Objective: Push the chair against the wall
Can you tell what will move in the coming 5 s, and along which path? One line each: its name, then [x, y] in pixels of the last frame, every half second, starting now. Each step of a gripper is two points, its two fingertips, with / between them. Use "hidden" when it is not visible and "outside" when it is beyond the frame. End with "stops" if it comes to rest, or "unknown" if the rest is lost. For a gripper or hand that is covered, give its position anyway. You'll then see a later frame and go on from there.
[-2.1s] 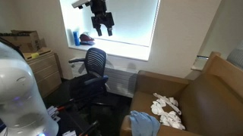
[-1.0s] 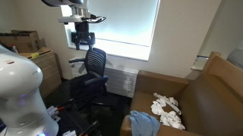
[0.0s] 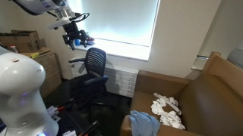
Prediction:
gripper: [86, 47]/[75, 50] [91, 55]/[83, 58] [90, 58]/[82, 60] [96, 60]/[90, 61] [96, 61]/[90, 62] [97, 60]/[91, 61] [99, 63]/[93, 65] [98, 63]/[93, 65] [100, 65]/[94, 66] [103, 67]/[98, 68] [108, 65]/[104, 66]

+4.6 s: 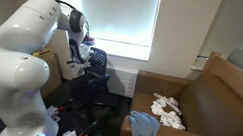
black office chair: [90, 81] [91, 82] [91, 82] [92, 83] [94, 83] stops
gripper: [103, 66]/[98, 68] [108, 65]/[104, 65] [109, 65]/[106, 65] [112, 64]/[110, 64] [122, 56]/[122, 56] [120, 56]/[119, 56] [115, 53]/[112, 53] [113, 55]/[109, 55] [105, 60]/[100, 59] [107, 57]/[102, 56] [111, 59]/[106, 58]

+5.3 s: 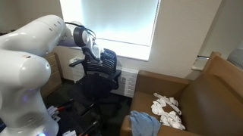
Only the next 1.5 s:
black office chair: [96, 83] [101, 84] stops
gripper: [114, 59]/[110, 57] [123, 56]/[120, 55] [125, 56]/[124, 55] [123, 50]/[121, 49]

